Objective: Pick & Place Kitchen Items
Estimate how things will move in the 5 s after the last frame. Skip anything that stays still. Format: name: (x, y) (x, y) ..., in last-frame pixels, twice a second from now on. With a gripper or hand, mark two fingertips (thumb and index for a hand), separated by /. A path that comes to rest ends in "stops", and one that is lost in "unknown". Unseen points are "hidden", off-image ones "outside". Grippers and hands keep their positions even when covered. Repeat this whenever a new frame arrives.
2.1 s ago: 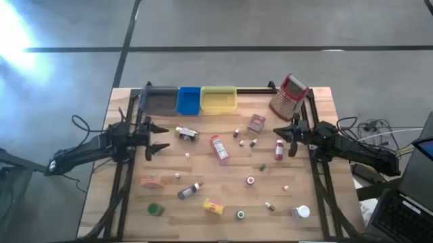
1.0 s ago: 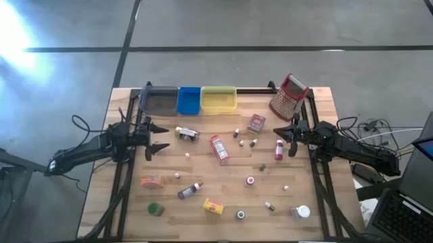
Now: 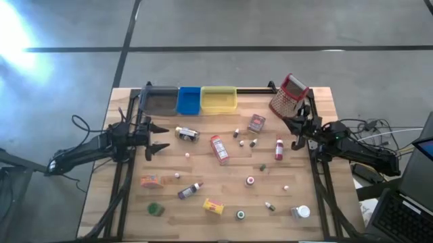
robot's right gripper: (282, 118)/(282, 118) (276, 118)/(277, 114) (271, 115)/(275, 109) (267, 117)/(271, 110) (261, 118)/(264, 113) (250, 121)/(252, 116) (262, 120)/(263, 118) (272, 116)/(272, 116) (270, 117)/(270, 117) (266, 118)/(266, 118) (262, 121)/(262, 121)

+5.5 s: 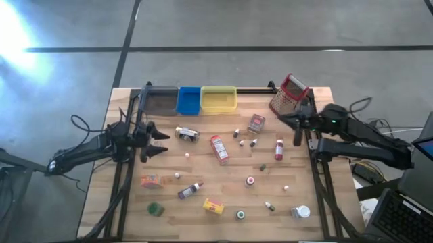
robot's left gripper: (171, 139)/(170, 150) (166, 131)/(163, 145) (164, 138)/(162, 153) (156, 149)/(155, 163) (145, 160)/(146, 175) (145, 167)/(147, 182) (147, 170)/(148, 185) (148, 171)/(149, 186) (149, 168)/(150, 184) (147, 169)/(148, 184) (149, 172)/(148, 187)
robot's right gripper: (278, 117)/(278, 117) (296, 114)/(296, 114) stops

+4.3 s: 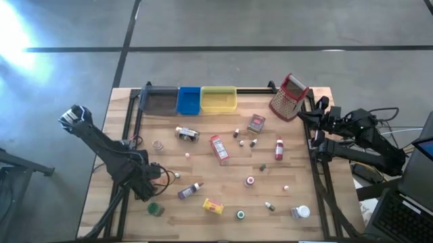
orange carton: (152, 182) (152, 182) (152, 182) (152, 182) (152, 182) hidden hidden hidden (185, 94) (187, 90) (190, 85)
robot's left gripper: (148, 168)/(149, 183) (148, 172)/(148, 187) (149, 174)/(148, 186) (150, 175)/(149, 185) (150, 175)/(149, 184) (155, 168)/(154, 177) (171, 135)/(171, 144) (175, 98)/(177, 106) (179, 89)/(180, 97) (182, 87)/(182, 94) (187, 79)/(187, 86)

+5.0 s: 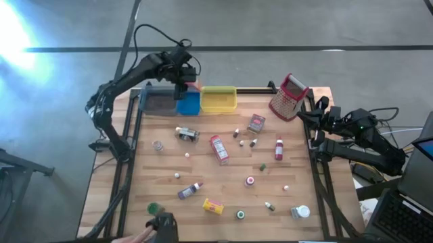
human hand: (156, 233)/(152, 227) (156, 229)/(154, 220) (156, 227)/(155, 216) (156, 227)/(154, 216) (156, 227)/(154, 217) (156, 227)/(154, 217) (158, 227)/(154, 216) (160, 226)/(153, 216) outside outside outside
robot's left gripper: (187, 79)/(187, 86) (184, 83)/(184, 89) (185, 86)/(185, 92) (186, 87)/(186, 93) (187, 86)/(187, 92) (187, 86)/(187, 92) (185, 83)/(185, 93) (186, 73)/(186, 83) (190, 73)/(193, 83) (188, 75)/(193, 83) (193, 90)/(195, 99)

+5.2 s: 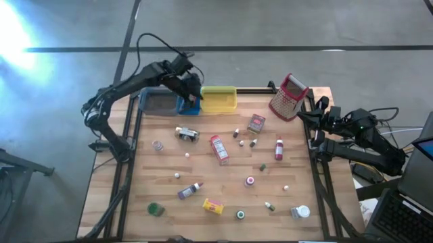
robot's left gripper: (203, 100)/(200, 110) (210, 119)/(203, 128) (214, 125)/(207, 134) (214, 126)/(208, 134) (215, 127)/(209, 135) (216, 124)/(209, 132) (217, 129)/(209, 135) (218, 127)/(210, 134) (218, 129)/(210, 136) (219, 130)/(210, 138) (219, 132)/(211, 140)

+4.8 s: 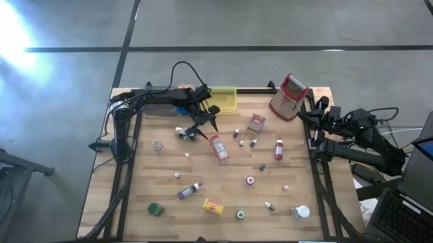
red and white carton: (220, 150) (220, 150) (220, 150) (220, 150) (220, 149) (220, 149) (220, 145) (220, 136) (220, 127) (192, 105) (189, 99)
robot's left gripper: (218, 132)/(209, 140) (220, 131)/(211, 139) (219, 135)/(210, 142) (222, 141)/(213, 148) (223, 143)/(214, 150) (222, 144)/(215, 149) (221, 143)/(216, 147) (222, 136)/(217, 141) (217, 119)/(214, 126) (190, 98)/(189, 106) (187, 91)/(186, 98)

